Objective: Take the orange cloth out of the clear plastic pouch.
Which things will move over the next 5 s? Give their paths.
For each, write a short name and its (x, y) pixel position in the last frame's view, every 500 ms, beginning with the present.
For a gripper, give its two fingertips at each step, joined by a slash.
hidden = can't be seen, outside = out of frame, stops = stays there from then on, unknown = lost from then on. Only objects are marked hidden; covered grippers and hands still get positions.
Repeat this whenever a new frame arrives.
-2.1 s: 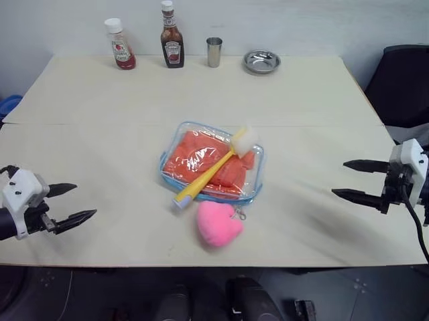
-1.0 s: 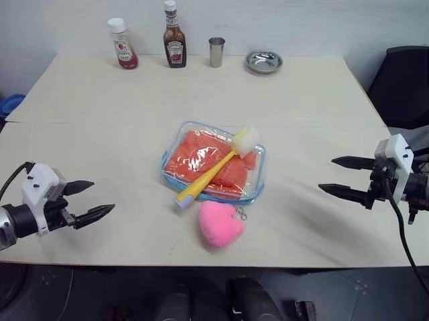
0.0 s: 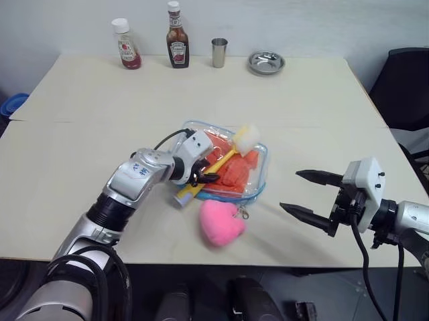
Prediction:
yellow sponge brush: (219, 165) (199, 159) (90, 150) (57, 172) (54, 173) (54, 173) (54, 173) (54, 173) hidden (54, 173) (54, 173)
orange cloth: (212, 163) (212, 163) (212, 163) (212, 163) (215, 163) (217, 164) (211, 169) stops
pink plush heart keychain: (221, 223) (221, 223) (221, 223) (221, 223) (221, 223) (222, 223) (228, 225) (233, 232) (235, 233) (231, 235) (228, 235)
left gripper: (212, 162)/(221, 177) (193, 163)/(197, 173) (99, 159)/(95, 173) (75, 161)/(88, 170) (123, 147)/(136, 170) (184, 166)/(180, 183) (183, 182)/(181, 191) (184, 189)/(181, 199) (199, 181)/(192, 204) (232, 217)/(218, 233) (223, 225)/(214, 235)
right gripper: (296, 173)/(280, 204) (290, 168)/(275, 201) (260, 165)/(254, 205) (254, 170)/(251, 208) (262, 174)/(256, 210) (267, 175)/(258, 212) (265, 177)/(257, 213) (264, 178)/(258, 214) (269, 184)/(264, 220) (269, 185)/(265, 222) (260, 182)/(258, 215)

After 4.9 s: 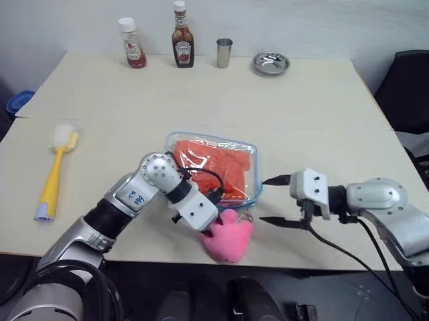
clear plastic pouch with blue trim: (212, 170) (212, 170) (210, 168) (218, 169) (215, 177) (217, 177) (214, 177) (215, 177) (227, 171) (229, 171) (231, 170)
orange cloth: (208, 170) (208, 170) (206, 168) (214, 169) (211, 177) (212, 177) (210, 177) (212, 177) (222, 171) (225, 171) (227, 170)
pink plush heart keychain: (229, 236) (228, 233) (216, 223) (153, 211) (128, 214) (144, 210) (141, 213) (144, 211) (162, 218) (169, 213) (170, 213)
left gripper: (223, 225)/(214, 236) (221, 223)/(217, 229) (206, 213)/(203, 219) (141, 205)/(142, 212) (104, 198)/(109, 208) (97, 167)/(109, 187) (184, 183)/(179, 213) (190, 195)/(188, 207) (208, 177)/(208, 180) (217, 182)/(217, 185) (218, 180)/(218, 183)
right gripper: (262, 183)/(259, 218) (253, 180)/(255, 201) (251, 191)/(253, 195) (260, 193)/(262, 197) (268, 189)/(268, 202) (278, 175)/(274, 210) (274, 193)/(271, 231) (271, 193)/(267, 231) (259, 192)/(253, 227) (230, 186)/(227, 200) (229, 188)/(227, 199)

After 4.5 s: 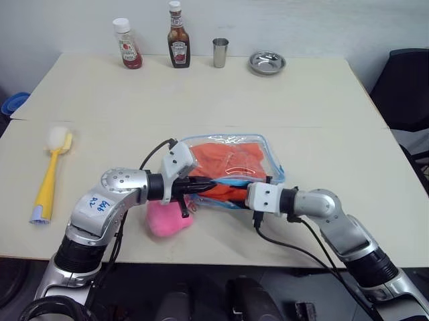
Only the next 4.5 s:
clear plastic pouch with blue trim: (229, 171) (231, 170) (233, 170) (235, 169) (249, 165) (263, 160) (246, 162) (210, 166) (206, 170) (210, 171)
orange cloth: (225, 171) (227, 170) (229, 170) (231, 170) (233, 186) (235, 201) (256, 198) (288, 184) (315, 176) (335, 173)
pink plush heart keychain: (169, 213) (170, 213) (171, 212) (172, 212) (180, 196) (187, 179) (185, 191) (178, 216) (175, 222) (175, 224)
left gripper: (217, 182)/(217, 185) (218, 180)/(218, 183) (219, 178)/(219, 181) (219, 175)/(219, 178) (231, 169)/(231, 173) (242, 164)/(243, 168) (225, 171)/(226, 174) (192, 190)/(192, 193) (181, 187)/(183, 195) (176, 176)/(181, 191)
right gripper: (230, 186)/(227, 200) (229, 188)/(227, 199) (228, 190)/(227, 198) (230, 192)/(229, 197) (236, 209)/(236, 214) (243, 226)/(243, 231) (270, 216)/(270, 221) (312, 192)/(312, 197) (338, 183)/(332, 195) (353, 179)/(337, 203)

